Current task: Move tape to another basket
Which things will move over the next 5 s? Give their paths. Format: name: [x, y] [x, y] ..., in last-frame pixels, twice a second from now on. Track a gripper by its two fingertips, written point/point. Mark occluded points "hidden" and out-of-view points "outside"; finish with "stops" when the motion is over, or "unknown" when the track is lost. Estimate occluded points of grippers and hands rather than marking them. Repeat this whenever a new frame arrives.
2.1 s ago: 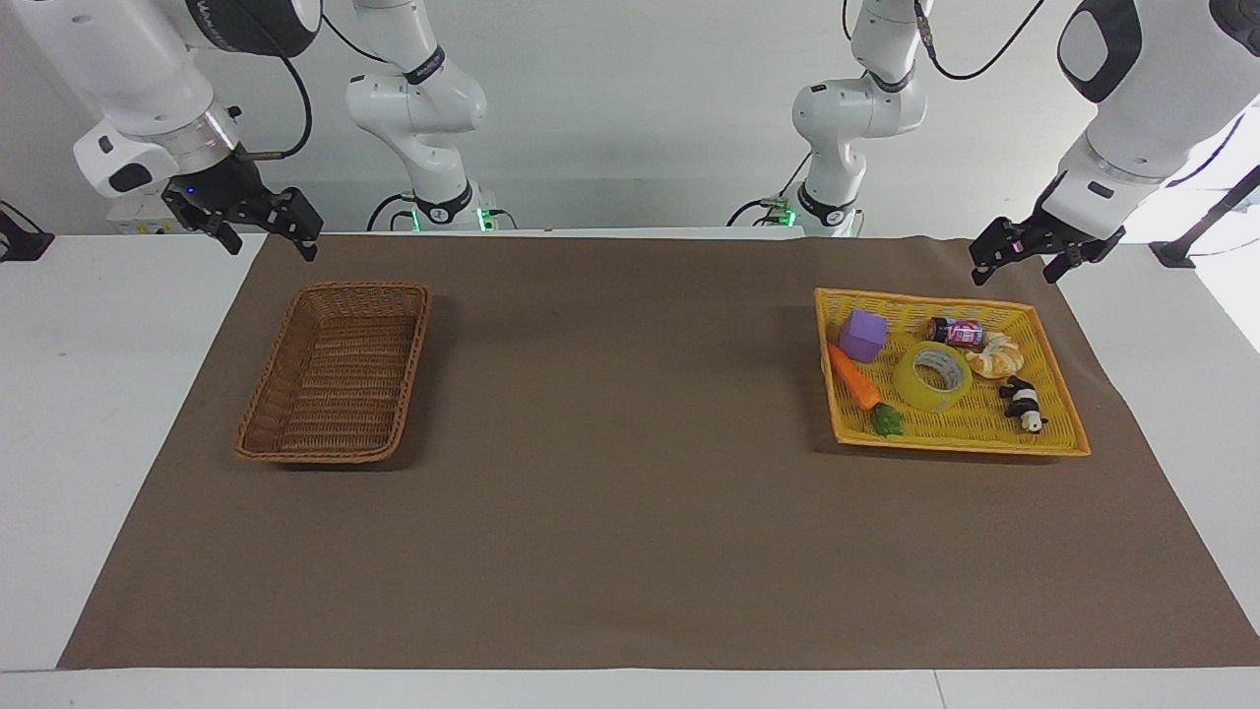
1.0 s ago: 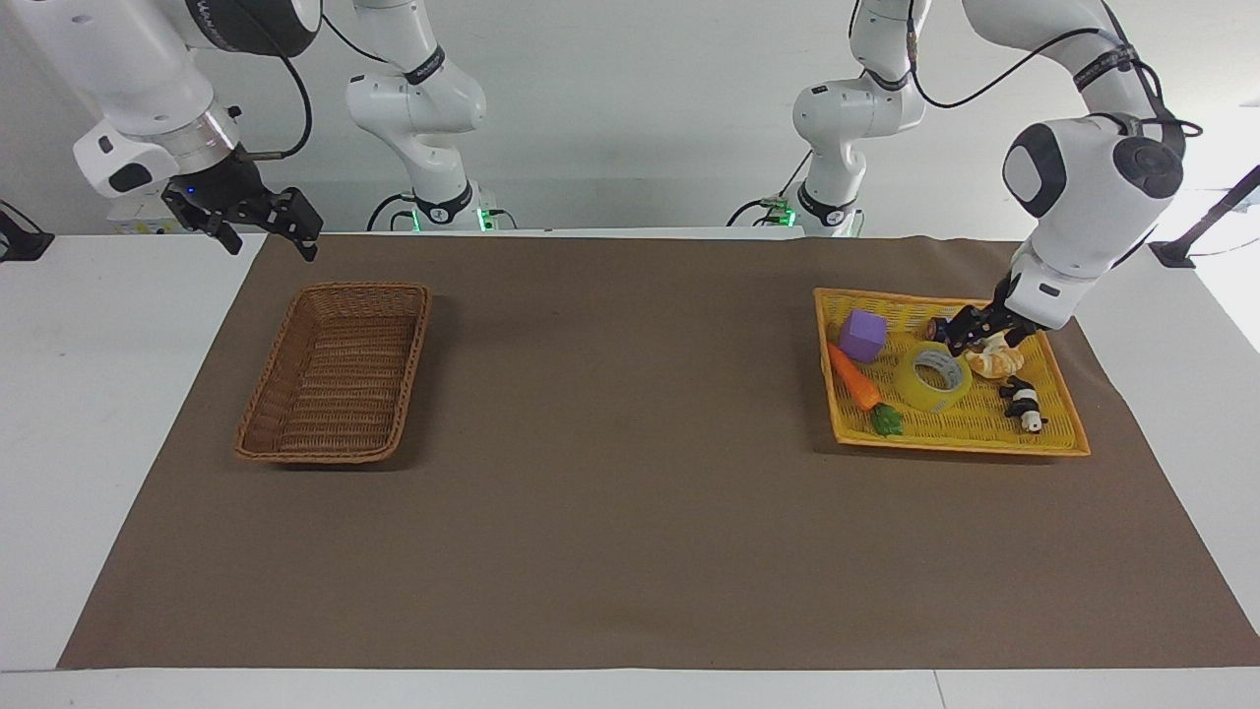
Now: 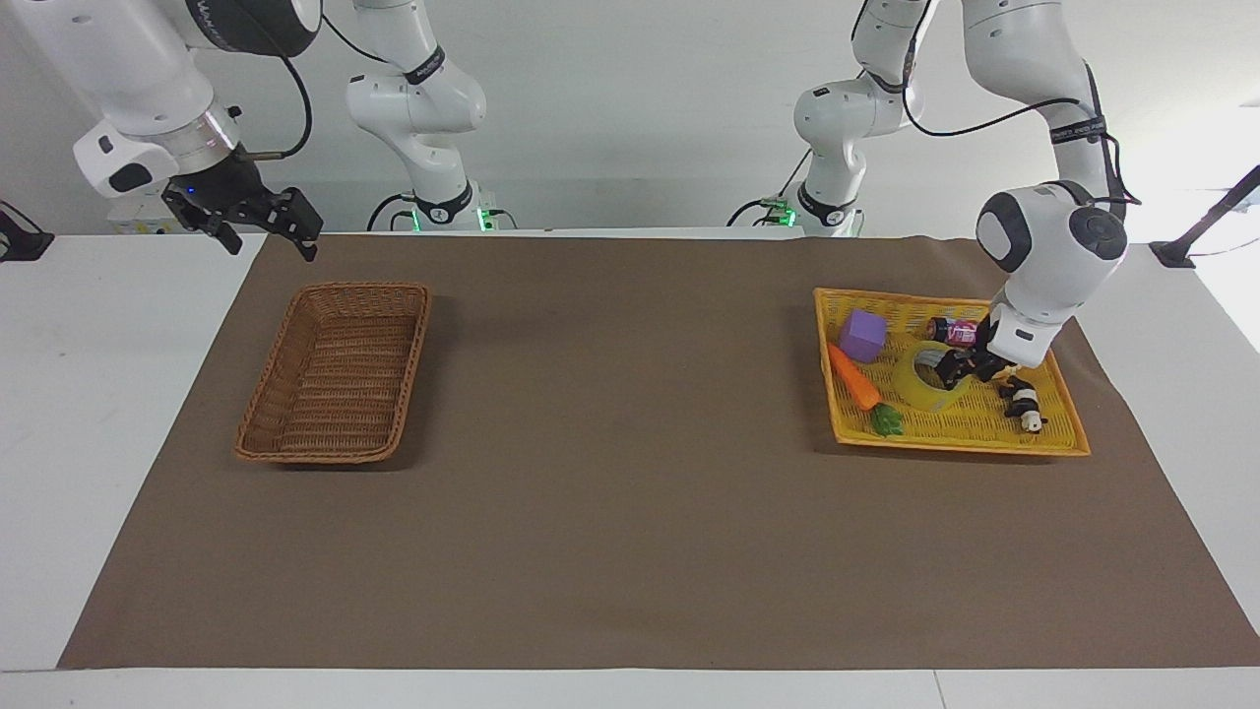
yellow tape roll: [931, 374] [931, 374] [931, 374] [931, 374] [937, 371] [909, 356] [775, 339] [703, 319] [696, 315] stops
robot's left gripper: [949, 387]/[983, 379] [945, 381]/[978, 373] [937, 374]/[970, 366] [929, 374]/[959, 367] [939, 375]/[950, 373] [953, 358]/[966, 356] [778, 343]/[791, 341] [723, 328]/[736, 327] [716, 324]/[729, 324] stops
robot's right gripper: [239, 249]/[309, 255] [239, 249]/[309, 255] [241, 249]/[311, 255] [241, 249]/[311, 255] [285, 248]/[352, 247] [365, 259]/[421, 240] [469, 257]/[511, 226] [560, 293]/[588, 262] [617, 344]/[640, 322] [636, 345]/[659, 323] [651, 334]/[676, 308]

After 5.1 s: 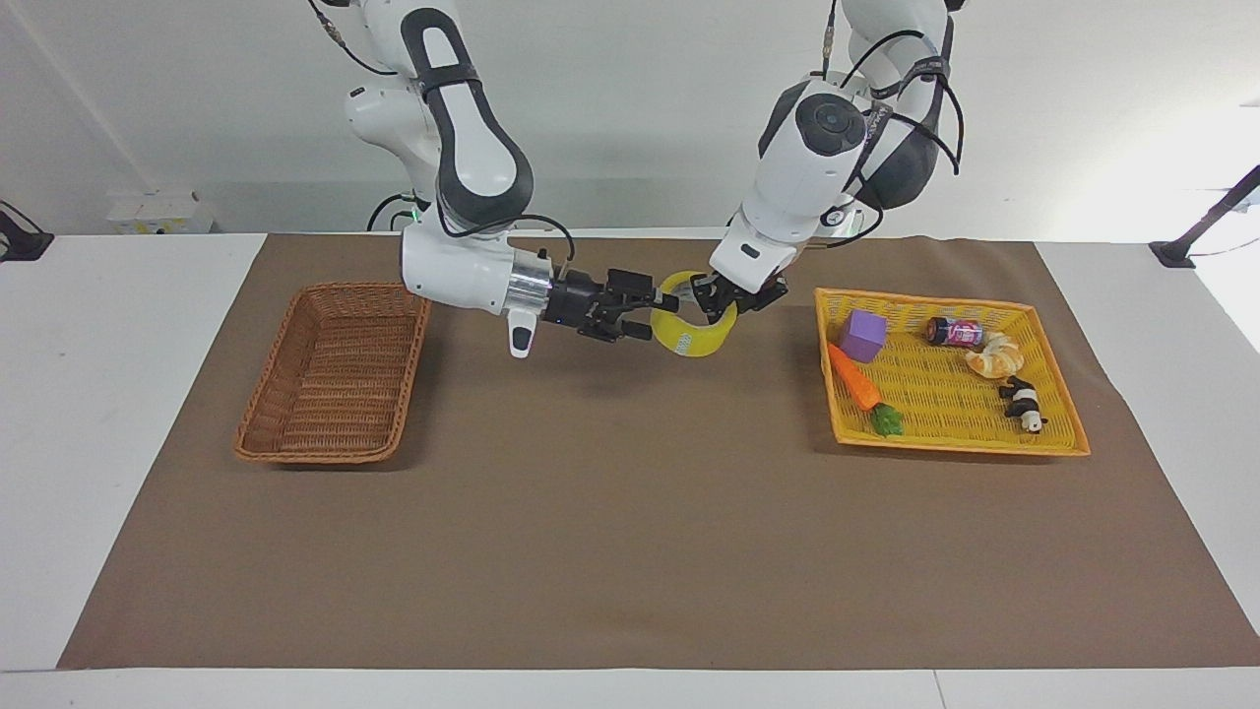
yellow tape roll: [693, 315] [693, 315] [693, 315] [693, 315] [691, 317] [679, 324] [547, 343] [386, 338] [350, 339] [350, 347] [349, 355]
robot's left gripper: [713, 324]/[726, 324] [713, 325]/[726, 325] [713, 325]/[727, 325] [713, 326]/[726, 325] [709, 325]/[729, 323] [802, 296]/[860, 288] [995, 298]/[1057, 293] [1010, 296]/[1072, 291] [1017, 293]/[1082, 288] [1012, 272]/[1079, 267] [1009, 271]/[1077, 267]
robot's right gripper: [652, 332]/[677, 306] [654, 327]/[677, 301] [658, 324]/[682, 298] [669, 320]/[684, 303] [668, 321]/[683, 304] [660, 326]/[674, 309] [534, 352]/[549, 332] [344, 343]/[358, 325] [327, 342]/[340, 328] [332, 355]/[346, 343] [327, 360]/[346, 344]

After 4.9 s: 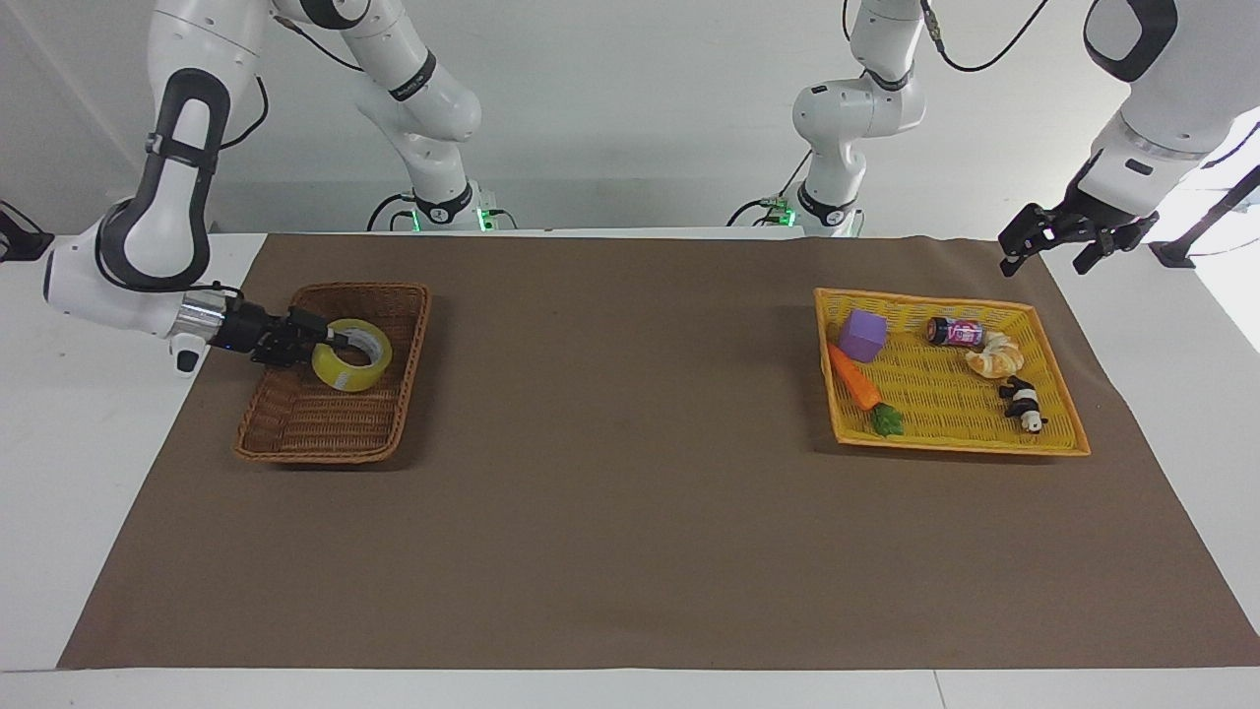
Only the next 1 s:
robot's left gripper: [1010, 270]/[1079, 266] [1002, 276]/[1070, 273] [986, 269]/[1052, 265]
robot's right gripper: [330, 359]/[346, 345] [298, 358]/[332, 331] [245, 334]/[300, 305]

